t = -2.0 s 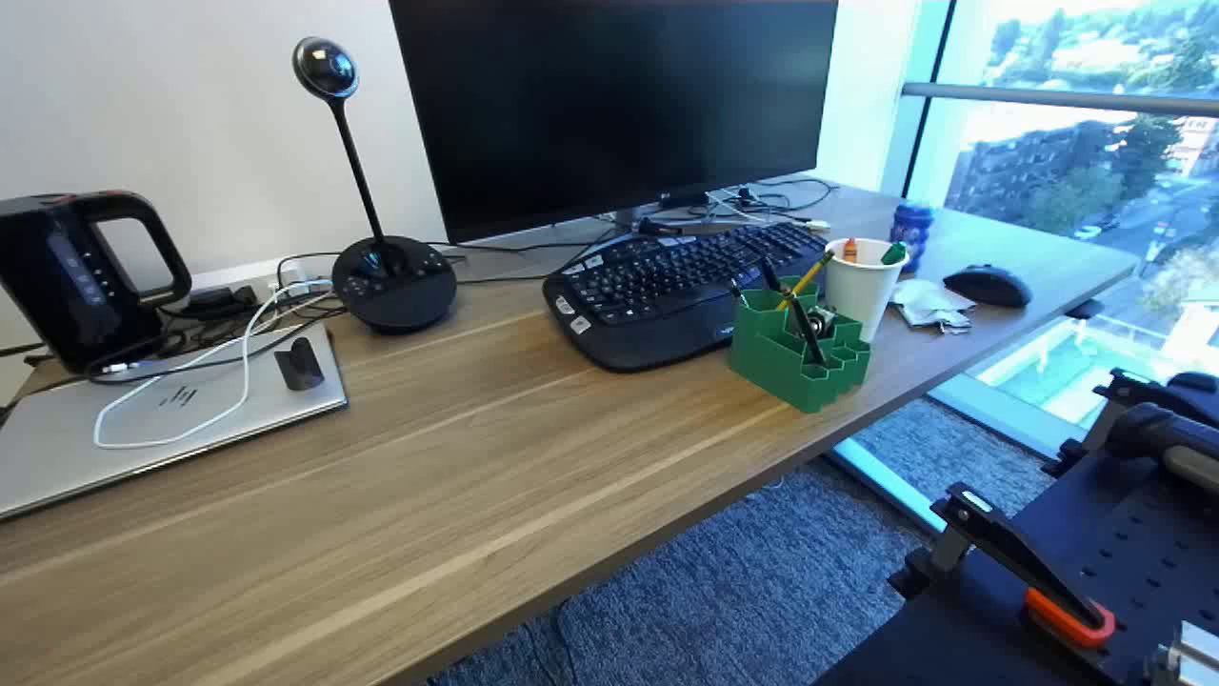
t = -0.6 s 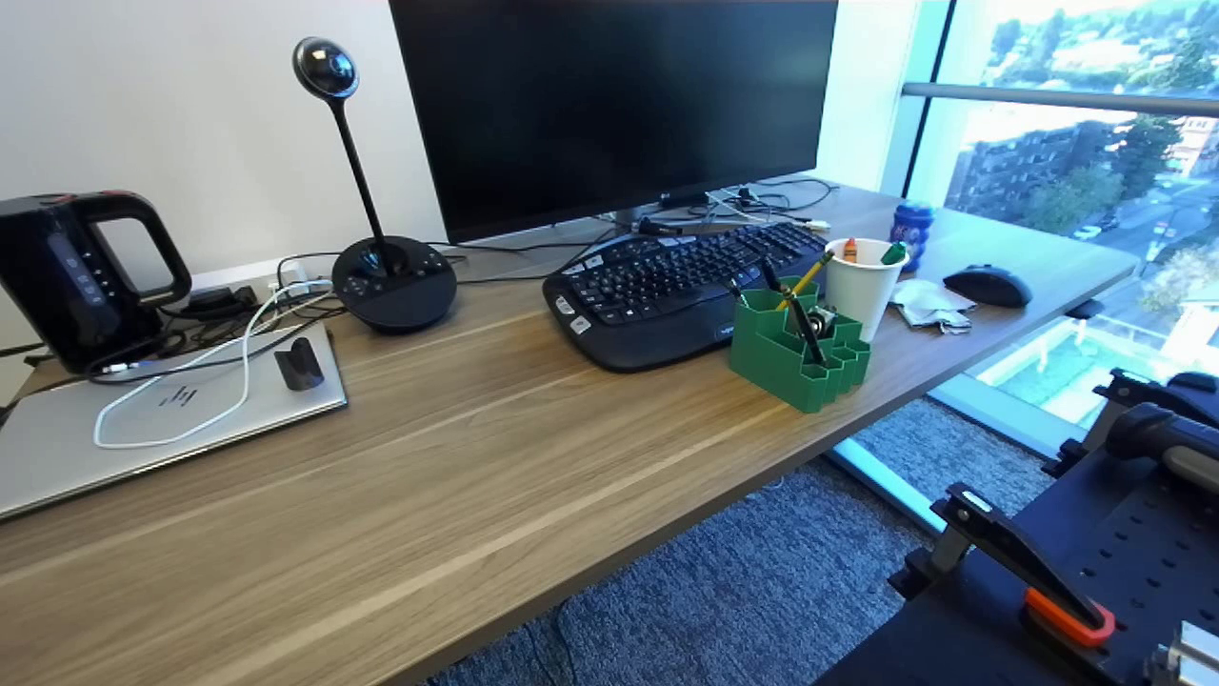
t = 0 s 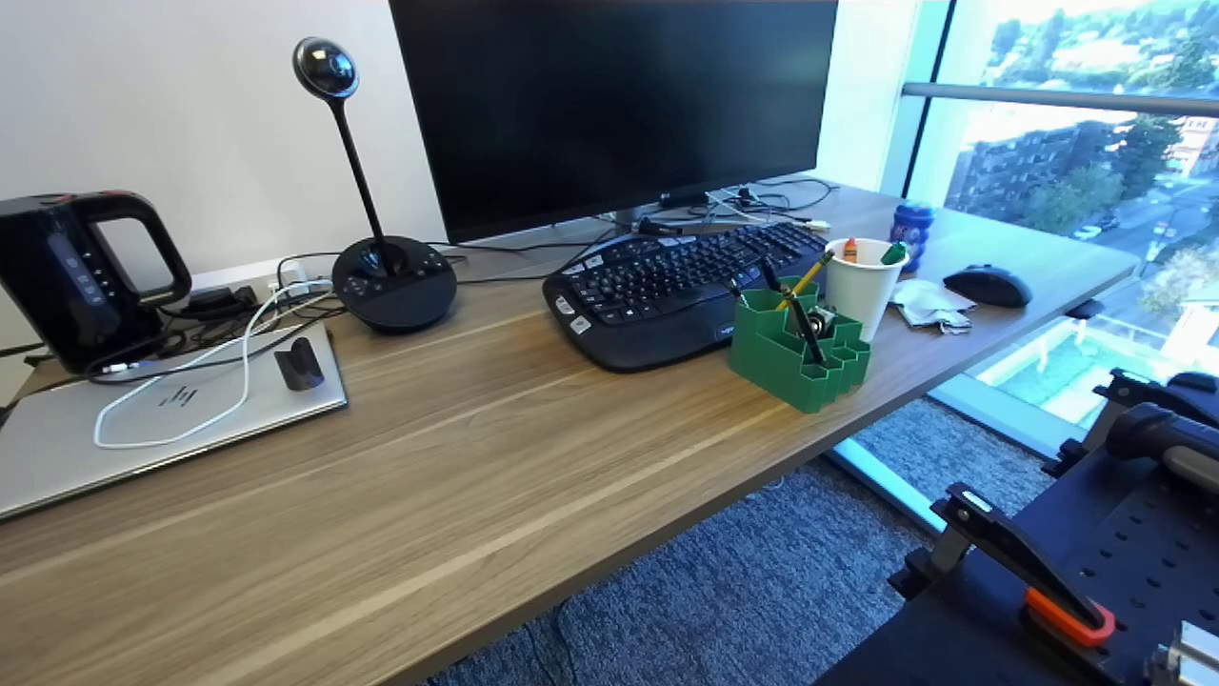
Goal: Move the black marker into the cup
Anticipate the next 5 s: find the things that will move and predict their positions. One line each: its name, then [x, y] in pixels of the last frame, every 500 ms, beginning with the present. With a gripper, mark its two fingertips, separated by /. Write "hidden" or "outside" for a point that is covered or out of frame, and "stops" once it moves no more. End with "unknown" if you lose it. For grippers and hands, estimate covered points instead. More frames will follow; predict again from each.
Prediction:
gripper: outside outside outside outside outside outside [1183, 69]/[1127, 53] [1179, 67]/[1124, 51] [1179, 67]/[1124, 51] [1173, 84]/[1120, 80] [1118, 109]/[1060, 118]

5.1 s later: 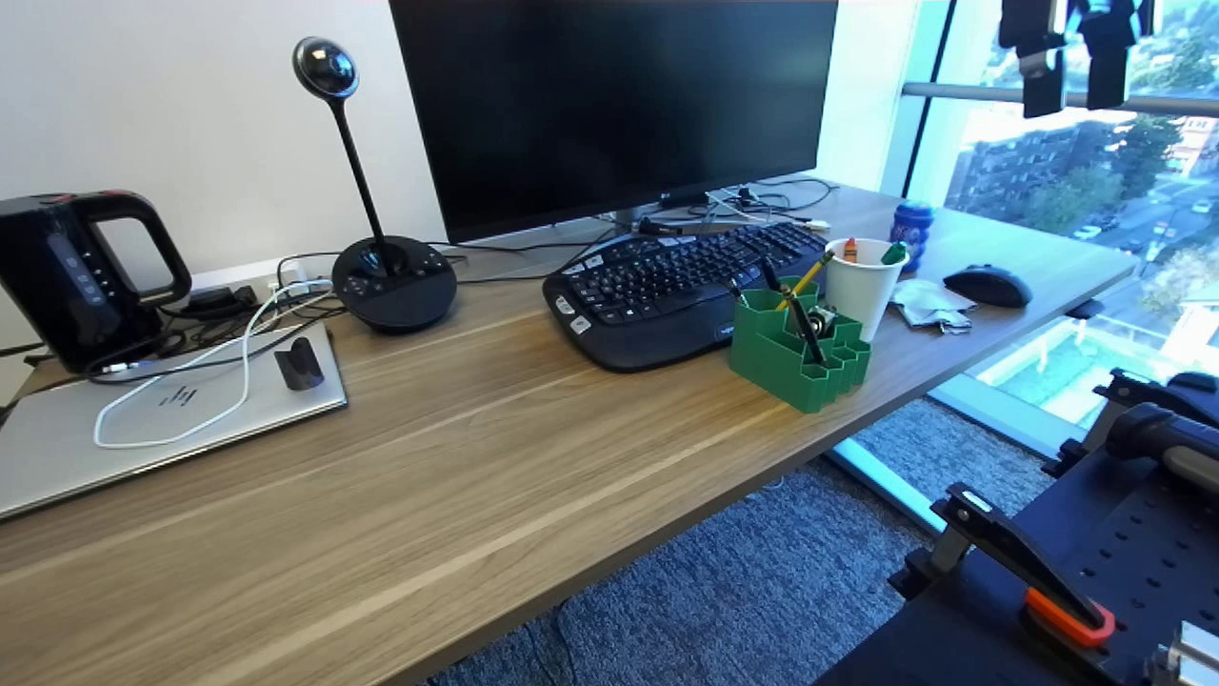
gripper: [1106, 109]/[1047, 118] [1062, 97]/[1006, 105] [1002, 96]/[959, 104] [961, 107]/[932, 118] [953, 120]/[922, 133] [956, 137]/[920, 150] [960, 141]/[915, 154] [954, 168]/[900, 182] [925, 176]/[867, 190] [920, 183]/[860, 197] [927, 191]/[866, 206]

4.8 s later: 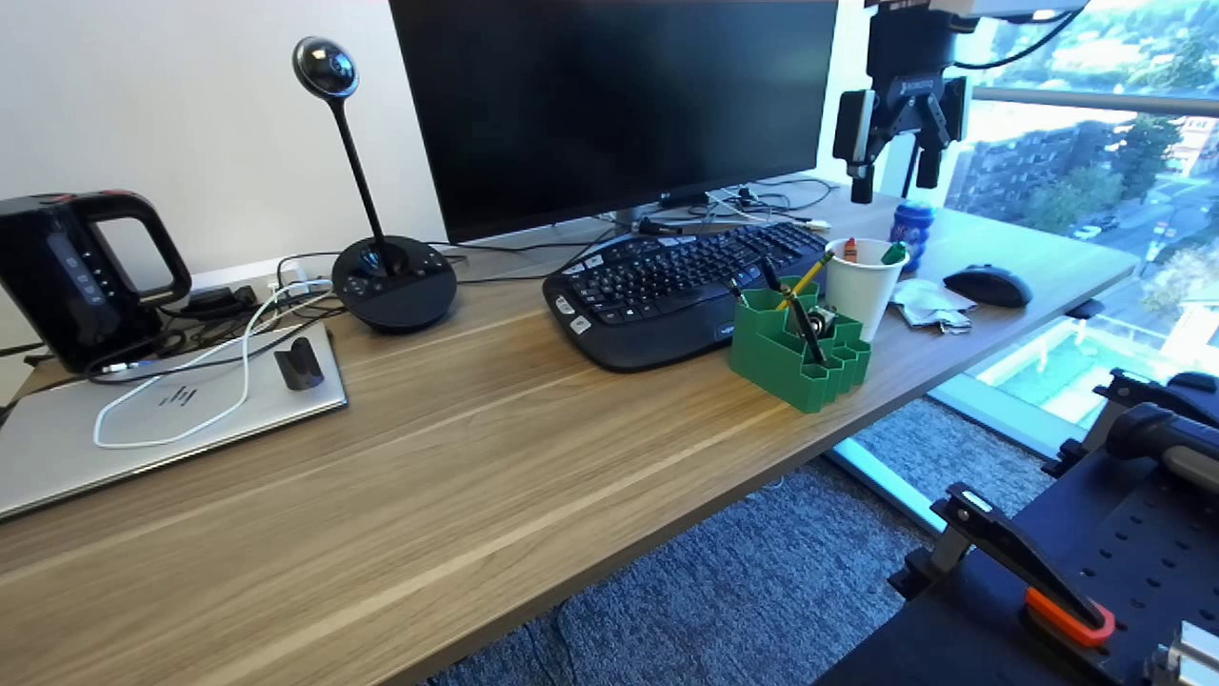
gripper: [923, 188]/[864, 203] [934, 196]/[874, 212] [952, 208]/[889, 227] [957, 210]/[884, 228] [956, 212]/[882, 229] [938, 177]/[867, 192] [937, 165]/[869, 182] [954, 169]/[886, 188] [924, 178]/[856, 194] [910, 178]/[856, 190] [880, 156]/[831, 169]

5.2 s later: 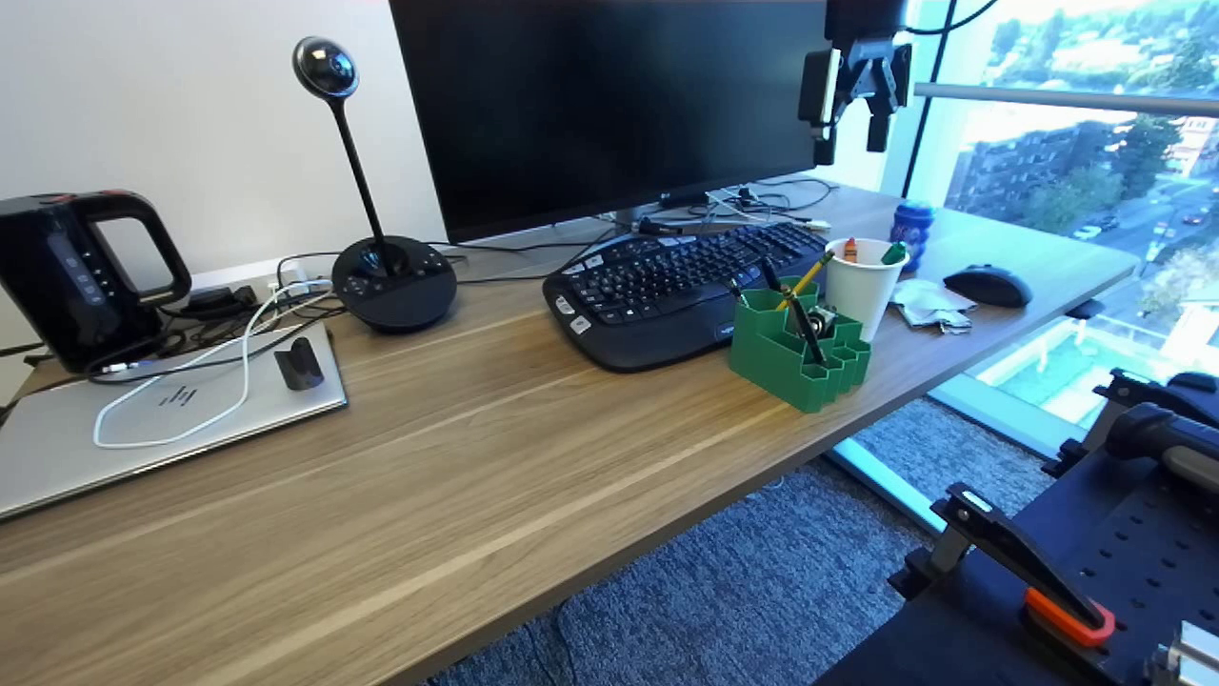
gripper: [874, 152]/[826, 165] [879, 156]/[835, 170] [886, 162]/[843, 176] [886, 163]/[843, 176] [876, 169]/[831, 184] [874, 172]/[829, 187] [895, 180]/[850, 195] [916, 196]/[872, 214] [916, 212]/[872, 233] stops

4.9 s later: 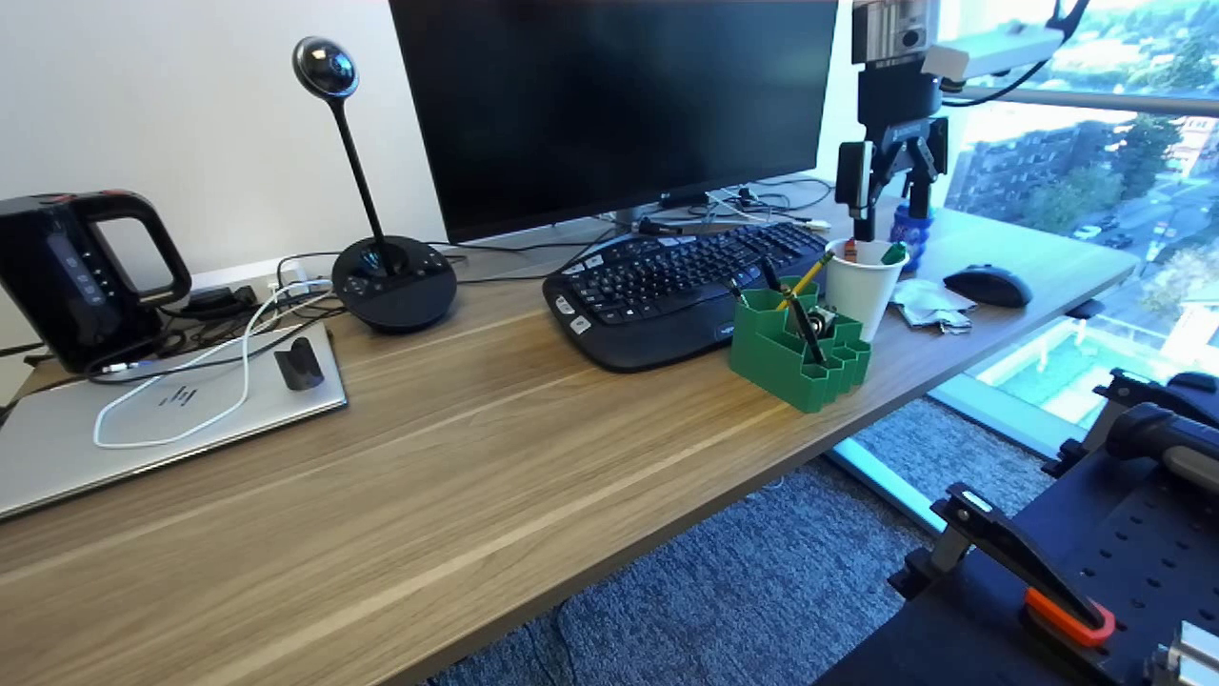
gripper: [916, 218]/[866, 240] [921, 226]/[870, 249] [920, 230]/[869, 253] [926, 241]/[874, 265] [926, 241]/[873, 265] [922, 236]/[870, 260] [916, 228]/[863, 251] [910, 232]/[865, 252] [897, 247]/[879, 255] [892, 251]/[885, 254] [903, 242]/[873, 256]

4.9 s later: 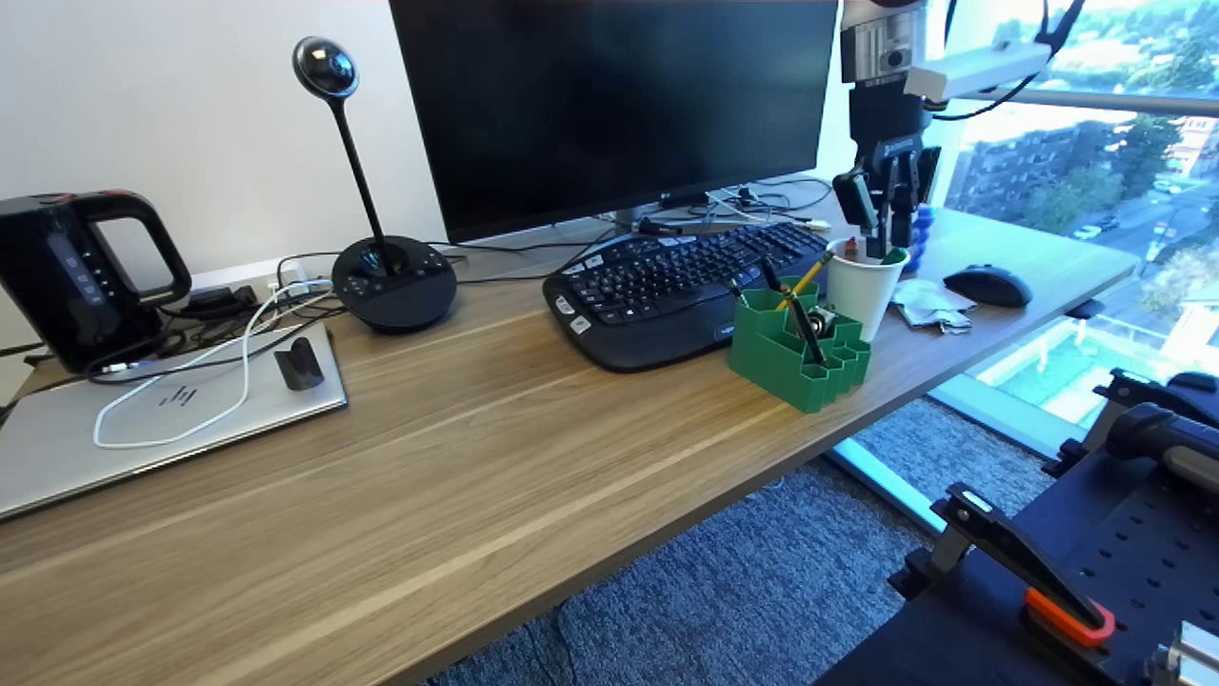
gripper: [899, 246]/[877, 256] [913, 231]/[862, 253] [927, 234]/[874, 258] [932, 236]/[879, 261] [925, 246]/[886, 264] [909, 256]/[900, 260] [905, 258]/[904, 258] [911, 247]/[889, 257] [918, 226]/[868, 248] stops

